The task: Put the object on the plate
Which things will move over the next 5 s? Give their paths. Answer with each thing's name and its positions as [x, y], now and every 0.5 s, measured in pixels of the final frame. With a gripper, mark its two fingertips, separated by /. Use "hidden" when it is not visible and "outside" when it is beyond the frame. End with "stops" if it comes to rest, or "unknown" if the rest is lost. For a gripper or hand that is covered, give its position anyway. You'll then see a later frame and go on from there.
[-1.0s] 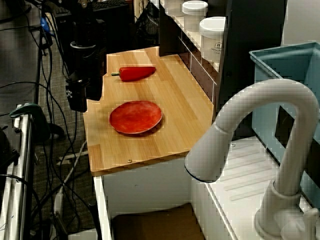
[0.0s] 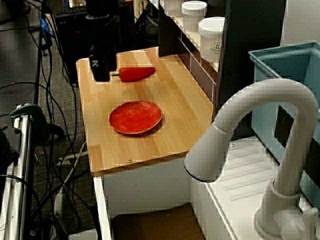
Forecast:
red chili pepper: [135, 74] [135, 74] [135, 74] [135, 74] [135, 74] [135, 74] [135, 74] [135, 74] [133, 86] [130, 101] [129, 112]
black robot gripper: [102, 81]/[103, 71] [116, 69]/[114, 59] [123, 53]/[120, 44] [131, 68]/[128, 59] [138, 80]/[134, 70] [138, 83]/[135, 72] [136, 83]/[134, 73] [134, 83]/[133, 73] [131, 96]/[130, 85] [128, 112]/[127, 100] [124, 122]/[125, 109]

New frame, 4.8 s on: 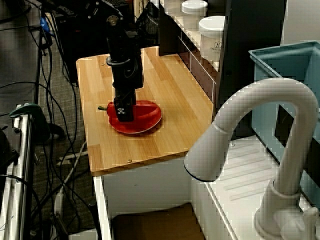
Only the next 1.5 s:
black robot gripper: [126, 121]/[126, 109] [123, 123]/[124, 109] [121, 114]/[122, 101] [120, 102]/[122, 89]

